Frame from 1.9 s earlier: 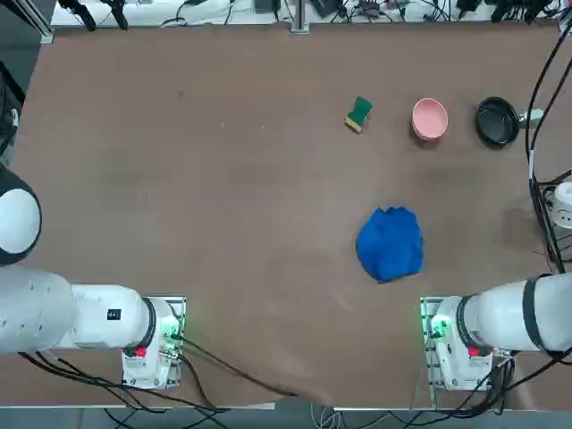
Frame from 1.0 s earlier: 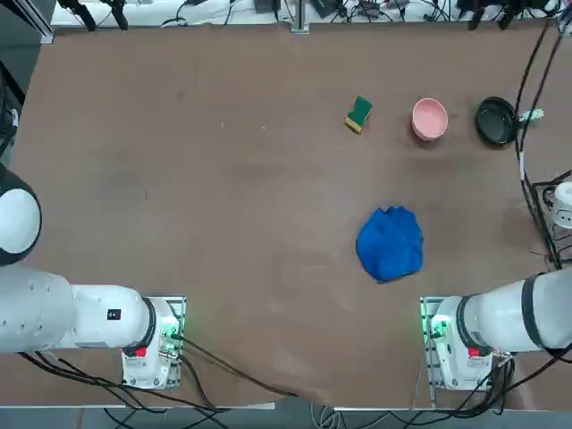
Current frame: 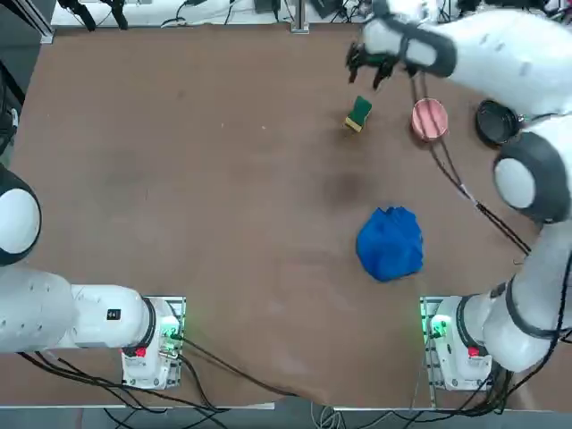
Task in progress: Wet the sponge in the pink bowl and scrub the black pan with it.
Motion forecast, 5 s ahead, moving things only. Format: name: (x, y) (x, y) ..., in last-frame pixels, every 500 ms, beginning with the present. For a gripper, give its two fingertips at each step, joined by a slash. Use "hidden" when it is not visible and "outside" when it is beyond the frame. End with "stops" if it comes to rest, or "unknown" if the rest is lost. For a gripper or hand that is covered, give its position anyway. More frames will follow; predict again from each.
green and yellow sponge: (358, 114) (358, 114) (358, 114) (358, 114) (358, 114) (359, 115) (360, 116) (378, 112) (397, 108) (414, 105) (429, 105)
right gripper: (351, 82)/(374, 88) (349, 101)/(371, 108) (351, 105)/(373, 114) (353, 107)/(374, 115) (354, 109)/(374, 117) (354, 111)/(371, 119) (357, 113)/(366, 117) (375, 109)/(384, 113) (393, 105)/(402, 108) (410, 103)/(419, 105) (425, 104)/(433, 105)

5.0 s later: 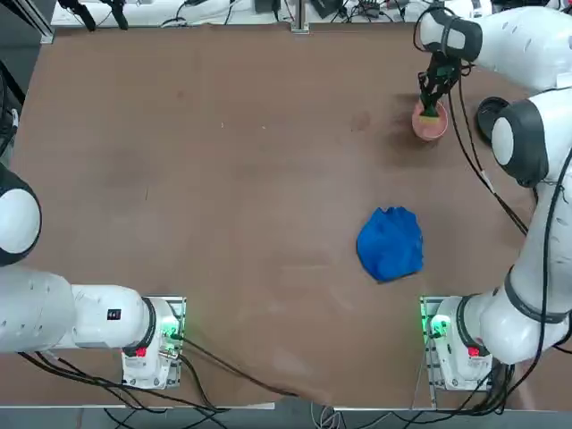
green and yellow sponge: (429, 105) (429, 110) (430, 115) (430, 120) (447, 109) (476, 105) (497, 112) (500, 121) (500, 118) (495, 112) (492, 121)
right gripper: (425, 104)/(433, 105) (425, 109)/(434, 111) (425, 114)/(434, 116) (425, 119)/(434, 121) (443, 107)/(452, 109) (471, 102)/(480, 104) (493, 109)/(502, 109) (495, 118)/(504, 118) (496, 114)/(505, 115) (490, 109)/(499, 110) (487, 117)/(496, 118)

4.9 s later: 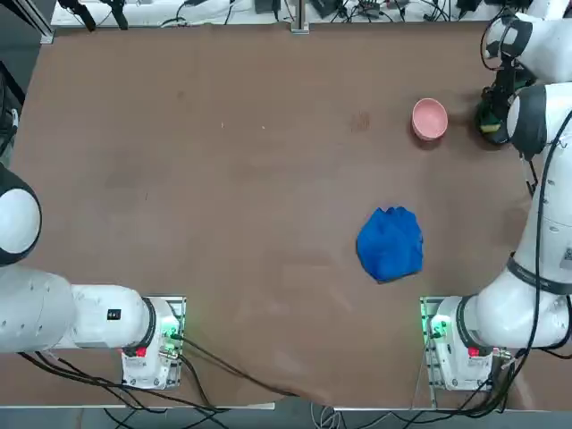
green and yellow sponge: (489, 118) (500, 130) (505, 122) (507, 115) (498, 114) (492, 124) (505, 131) (504, 122) (503, 112) (494, 110) (494, 93)
right gripper: (484, 114)/(493, 115) (495, 127)/(504, 126) (501, 119)/(510, 119) (503, 111)/(511, 112) (494, 110)/(502, 112) (488, 120)/(497, 121) (501, 128)/(510, 127) (500, 118)/(509, 118) (498, 109)/(507, 109) (489, 106)/(498, 107) (489, 89)/(498, 89)

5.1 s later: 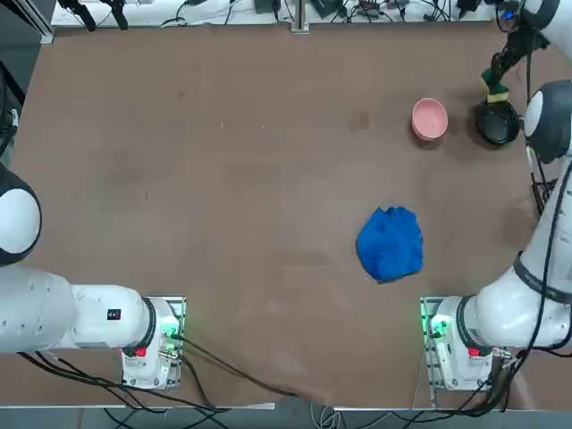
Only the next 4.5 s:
green and yellow sponge: (494, 87) (455, 70) (410, 78) (382, 92) (372, 106) (362, 119) stops
right gripper: (490, 83)/(499, 83) (450, 67)/(459, 67) (405, 74)/(414, 75) (377, 89)/(386, 91) (367, 103)/(376, 104) (356, 117)/(367, 117) (373, 97)/(388, 95) (398, 64)/(418, 61) (426, 38)/(451, 34) (459, 19)/(486, 13)

